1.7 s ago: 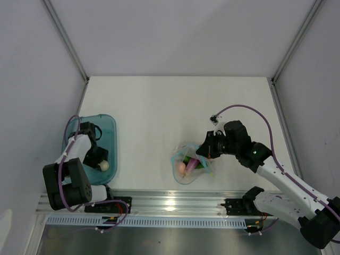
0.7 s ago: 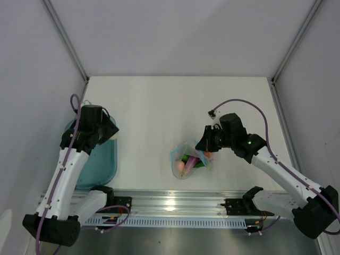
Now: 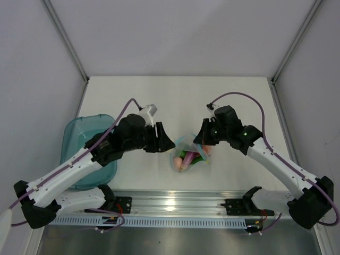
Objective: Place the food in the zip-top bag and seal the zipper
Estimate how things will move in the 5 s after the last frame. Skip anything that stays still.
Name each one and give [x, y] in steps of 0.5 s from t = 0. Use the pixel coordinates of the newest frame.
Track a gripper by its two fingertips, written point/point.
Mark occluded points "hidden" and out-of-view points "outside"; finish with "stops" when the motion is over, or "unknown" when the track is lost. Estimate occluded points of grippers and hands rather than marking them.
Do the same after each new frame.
cream egg-shaped food: [169, 148] [180, 152] [184, 160] [185, 164] [189, 167] [189, 167] [173, 161] [166, 163] [164, 164] [165, 164] [163, 172]
clear zip-top bag with blue zipper: [191, 154] [193, 153] [194, 153] [194, 154] [198, 157] [198, 157] [188, 154] [179, 160] [175, 161] [174, 157] [173, 164]
purple eggplant: [190, 157] [192, 156] [195, 155] [196, 156] [198, 157] [199, 158] [187, 154] [184, 156] [181, 158] [181, 157] [180, 167]
green bell pepper: [185, 154] [188, 152] [190, 151] [190, 152] [193, 154] [193, 155] [179, 152] [175, 152] [174, 152] [174, 152] [174, 164]
long green chili pepper: [197, 160] [200, 158] [202, 157] [202, 158] [205, 159] [205, 159] [195, 157] [187, 162] [184, 164] [186, 161] [188, 174]
pinkish-brown egg: [178, 162] [181, 161] [181, 159] [181, 159] [184, 162] [184, 163] [177, 163] [168, 160] [167, 160] [167, 159] hidden
small orange pumpkin: [206, 149] [209, 149] [210, 149] [210, 150] [212, 153] [212, 154] [203, 146] [198, 150] hidden hidden [198, 172]
robot's left gripper: [166, 145]/[174, 145] [180, 149]/[189, 150] [178, 150]/[194, 152] [169, 139]/[184, 146] [173, 146]/[185, 153] [179, 153]/[179, 153] [164, 155]/[164, 155] [157, 158]/[157, 158] [156, 159]/[156, 159] [155, 159]/[155, 159] [147, 154]/[152, 157]
robot's right gripper: [194, 141]/[194, 141] [194, 141]/[194, 141] [195, 142]/[195, 142] [196, 143]/[196, 143] [199, 146]/[199, 146] [199, 146]/[199, 146] [196, 147]/[202, 146] [198, 154]/[207, 149] [190, 177]/[198, 166] [200, 164]/[201, 162] [197, 159]/[197, 159]

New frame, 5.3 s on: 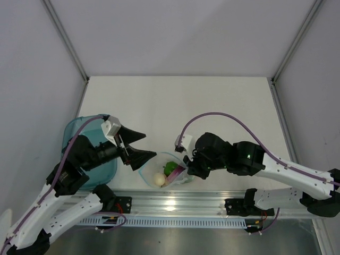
cream egg-shaped food: [159, 179] [162, 176] [165, 173] hidden hidden hidden hidden hidden hidden hidden [154, 173]
clear zip-top bag with blue zipper: [167, 170] [172, 173] [176, 175] [177, 177] [175, 177] [172, 178] [170, 178] [166, 178] [165, 178] [164, 177] [162, 175]
purple eggplant: [176, 173] [177, 175] [179, 176] [179, 177] [178, 178] [176, 178] [174, 179] [171, 181] [170, 181] [170, 180] [170, 176]
green bell pepper: [171, 168] [172, 171] [174, 173] [174, 175] [174, 176] [174, 176] hidden hidden hidden hidden hidden
long green chili pepper: [183, 180] [182, 184] [180, 189] [183, 192] [186, 193] [186, 193] [186, 190] [184, 187] [183, 186] [182, 185] [179, 182]
pinkish-brown egg: [165, 181] hidden hidden hidden hidden hidden hidden [159, 184] stops
small orange pumpkin: hidden hidden [195, 188] [196, 188] [197, 188] [197, 186] [197, 183] [194, 181] [192, 179] [190, 178] [187, 172]
robot's left gripper: [147, 135]/[157, 151] [173, 144]/[179, 165] [182, 149]/[184, 172] [183, 168]/[182, 179] [180, 154]/[180, 178] [188, 167]/[184, 187] [186, 174]/[184, 183] [186, 168]/[184, 183] [185, 168]/[185, 178] [182, 171]/[182, 171] [180, 167]/[180, 167]
robot's right gripper: [188, 172]/[188, 172] [186, 176]/[186, 176] [185, 175]/[185, 175] [189, 176]/[189, 176] [190, 182]/[190, 182] [190, 182]/[190, 182] [190, 178]/[190, 178] [186, 178]/[186, 178] [185, 176]/[185, 176] [186, 175]/[187, 172] [189, 167]/[193, 163]

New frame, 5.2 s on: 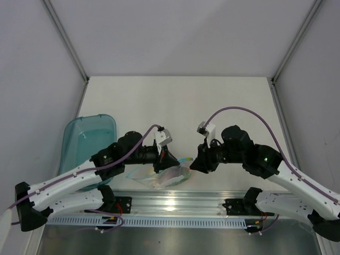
cream egg-shaped food: [154, 173] [156, 179] [159, 184] [160, 179] [160, 177] [159, 176] [159, 175] [161, 175] [162, 180] stops
clear zip-top bag with blue zipper: [161, 174] [163, 176] [167, 179] [166, 177] [167, 177] [167, 177] [167, 176] [168, 176] stops
purple eggplant: [170, 174] [172, 177] [176, 179] [175, 178] [176, 178] [176, 178] [175, 177] [175, 176] [177, 178] stops
long green chili pepper: [178, 181] [180, 183] [183, 189] [183, 186] [183, 186] [183, 186] [181, 185] [181, 185] [183, 185] stops
pinkish-brown egg: [156, 183] [158, 189] [162, 197] [162, 191] [161, 190] [161, 189] [160, 188] [161, 188] [165, 190] stops
small orange pumpkin: [186, 170] [189, 174] [195, 179] [195, 179] [196, 180] [196, 180] [196, 181] [196, 180] [197, 176] stops
robot's left gripper: [180, 163]/[180, 163] [182, 166]/[182, 166] [180, 166]/[180, 166] [180, 164]/[181, 166] [184, 156]/[186, 163] [187, 153]/[187, 158] [187, 155]/[187, 160] [187, 156]/[187, 156] [187, 156]/[187, 156] [187, 160]/[187, 160] [186, 161]/[186, 161]
robot's right gripper: [190, 167]/[193, 163] [186, 163]/[189, 159] [186, 167]/[187, 165] [183, 166]/[183, 166] [182, 167]/[182, 167] [181, 167]/[181, 167] [180, 166]/[180, 166] [180, 165]/[180, 165] [185, 159]/[185, 159] [184, 163]/[184, 163] [183, 172]/[184, 168]

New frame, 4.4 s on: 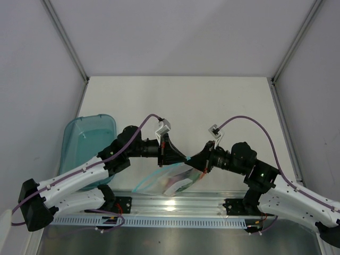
small orange pumpkin: [198, 173] [198, 175] [198, 176] [193, 165] [191, 161] [193, 169] [192, 170] [192, 168] [192, 166] [192, 165] [193, 169]
robot's left gripper: [187, 159]/[187, 159] [186, 161]/[186, 161] [186, 161]/[186, 161] [188, 157]/[188, 157] [185, 162]/[185, 162] [184, 164]/[184, 164] [184, 166]/[184, 166] [184, 167]/[184, 167] [184, 162]/[184, 162] [183, 161]/[183, 161] [182, 167]/[182, 167]
robot's right gripper: [185, 161]/[185, 161] [183, 172]/[184, 168] [182, 166]/[182, 166] [185, 160]/[185, 160] [190, 149]/[190, 149] [188, 165]/[189, 162] [184, 170]/[184, 169] [183, 171]/[183, 168] [184, 161]/[184, 161] [186, 158]/[186, 158] [186, 165]/[187, 160]

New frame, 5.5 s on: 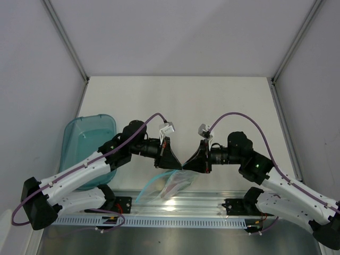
cream egg-shaped food: [160, 183] [158, 183] [159, 183] [159, 178] [153, 185] [153, 185] [153, 186] [154, 186] [154, 186] [158, 183] [159, 180]
clear zip-top bag with blue zipper: [167, 183] [168, 182] [172, 177] [174, 172] [167, 177] [167, 179] [167, 180] [167, 181] [167, 181] [170, 178] [173, 174]
purple eggplant: [175, 183] [176, 180] [177, 177] [178, 176] [171, 182] [171, 183] [171, 183] [171, 183] [171, 183] [175, 178] [176, 176]
pinkish-brown egg: [166, 194] [165, 193] [166, 190] [165, 187] [159, 194] [159, 195] [159, 195] [159, 195] [160, 195] [165, 192] [166, 190]
small orange pumpkin: [192, 170] [193, 168] [195, 165] [195, 170] [188, 175] [188, 177] [188, 177] [188, 177] [188, 176] [191, 170] [193, 170]
robot's left gripper: [182, 167]/[182, 167] [182, 165]/[182, 165] [180, 165]/[180, 165] [171, 167]/[171, 167] [163, 174]/[163, 174] [163, 175]/[163, 175] [164, 175]/[164, 175] [164, 175]/[164, 175] [164, 175]/[164, 175] [162, 172]/[162, 172] [153, 175]/[153, 175]
robot's right gripper: [183, 166]/[183, 166] [184, 162]/[184, 162] [191, 154]/[191, 154] [198, 148]/[198, 148] [201, 148]/[201, 148] [190, 160]/[192, 154] [187, 159]/[187, 156] [184, 164]/[184, 162] [182, 165]/[182, 165] [186, 155]/[186, 155] [188, 153]/[188, 153]

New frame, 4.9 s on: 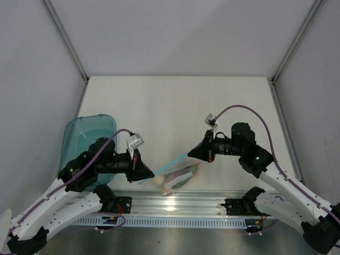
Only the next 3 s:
cream egg-shaped food: [159, 180] [159, 181] [158, 180] [170, 164] [175, 158] hidden [183, 141]
clear zip-top bag with blue zipper: [173, 174] [174, 175] [173, 175] [187, 158] [192, 152] [193, 148] [194, 147]
purple eggplant: [176, 176] [176, 177] [175, 177] [186, 162] [188, 153] [194, 150] [195, 146]
green bell pepper: hidden hidden hidden [186, 170] [189, 165] [189, 157] [190, 157]
long green chili pepper: [184, 180] [184, 182] [183, 182] [193, 169] [197, 161] [201, 146] [199, 142]
pinkish-brown egg: [166, 190] [165, 191] [163, 191] [173, 176] [174, 164] [179, 148] [180, 148]
small orange pumpkin: [193, 169] [193, 171] [192, 172] [204, 166] [206, 169] [207, 164] [208, 162]
robot's left gripper: [154, 174]/[154, 174] [146, 179]/[146, 179] [143, 180]/[143, 180] [161, 152]/[162, 153] [167, 130]/[172, 132] [149, 135]/[156, 141] [142, 147]/[154, 156]
robot's right gripper: [188, 153]/[188, 153] [189, 155]/[189, 155] [189, 155]/[189, 155] [190, 136]/[190, 136] [205, 128]/[205, 128] [207, 124]/[207, 125] [206, 120]/[222, 124]

